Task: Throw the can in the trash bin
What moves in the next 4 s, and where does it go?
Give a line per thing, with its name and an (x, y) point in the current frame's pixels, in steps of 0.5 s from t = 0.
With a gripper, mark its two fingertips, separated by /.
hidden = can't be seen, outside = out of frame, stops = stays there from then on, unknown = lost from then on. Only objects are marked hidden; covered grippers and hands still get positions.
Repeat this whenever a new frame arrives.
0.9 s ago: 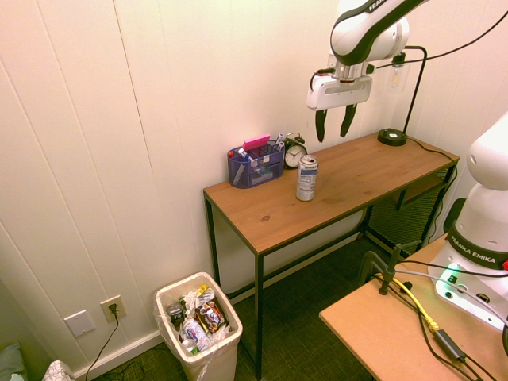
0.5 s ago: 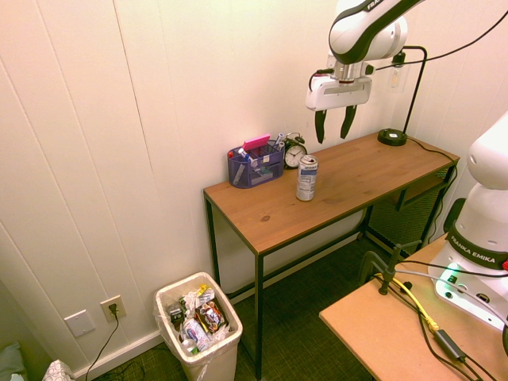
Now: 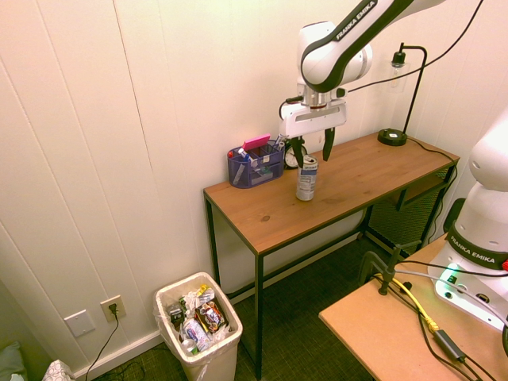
silver and blue drink can: (306, 178) (306, 178) (305, 178) (304, 178) (304, 174) (281, 168) (220, 166) (181, 170) (171, 176)
robot gripper: (302, 167)/(325, 160) (295, 171)/(320, 165) (292, 174)/(317, 167) (294, 175)/(315, 168) (296, 171)/(312, 166) (273, 167)/(288, 161) (211, 168)/(230, 161) (169, 169)/(190, 161) (157, 171)/(180, 163)

